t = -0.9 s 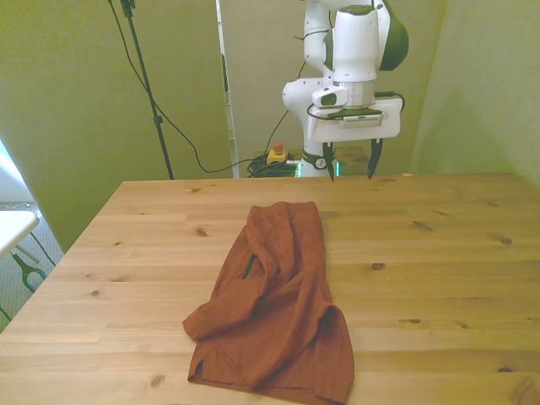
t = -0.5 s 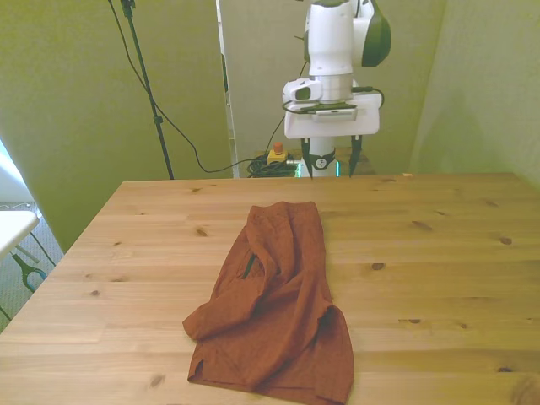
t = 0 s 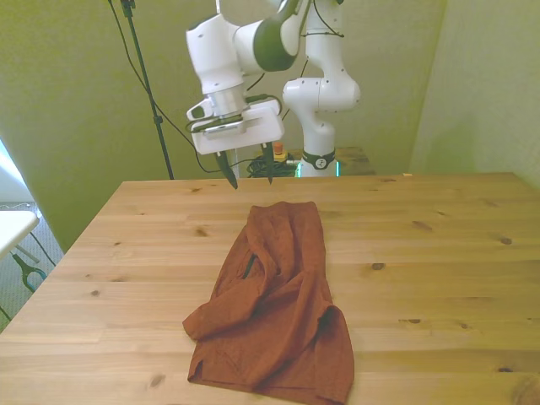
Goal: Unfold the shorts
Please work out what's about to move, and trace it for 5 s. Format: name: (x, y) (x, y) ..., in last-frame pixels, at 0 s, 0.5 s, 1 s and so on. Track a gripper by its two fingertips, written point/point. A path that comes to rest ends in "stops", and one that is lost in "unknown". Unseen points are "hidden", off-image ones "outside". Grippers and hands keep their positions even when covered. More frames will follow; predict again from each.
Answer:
gripper: (240, 183)/(272, 179) (230, 212)/(258, 204) (247, 214)/(274, 201) (257, 212)/(274, 203) (261, 208)/(265, 206) (261, 205)/(261, 205) (259, 196)/(259, 196) (287, 183)/(287, 183) (317, 182)/(317, 182) (345, 179)/(345, 179) (355, 186)/(359, 183)

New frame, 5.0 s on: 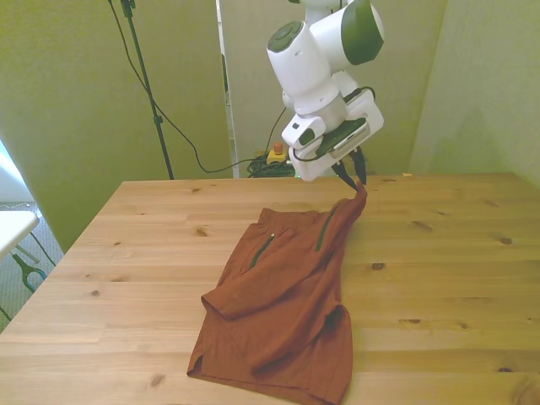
rust-brown shorts: (284, 300) (287, 301) (287, 301) (287, 301) (287, 301) (287, 301) (287, 301) (287, 301) (288, 302) (300, 305) (318, 310)
gripper: (355, 186)/(359, 183) (365, 201)/(384, 192) (262, 235)/(302, 236) (224, 263)/(256, 285) (217, 274)/(246, 299) (221, 280)/(245, 301) (230, 289)/(242, 299) (242, 299)/(244, 300) (303, 289)/(303, 289) (383, 299)/(383, 299) (442, 328)/(442, 328)

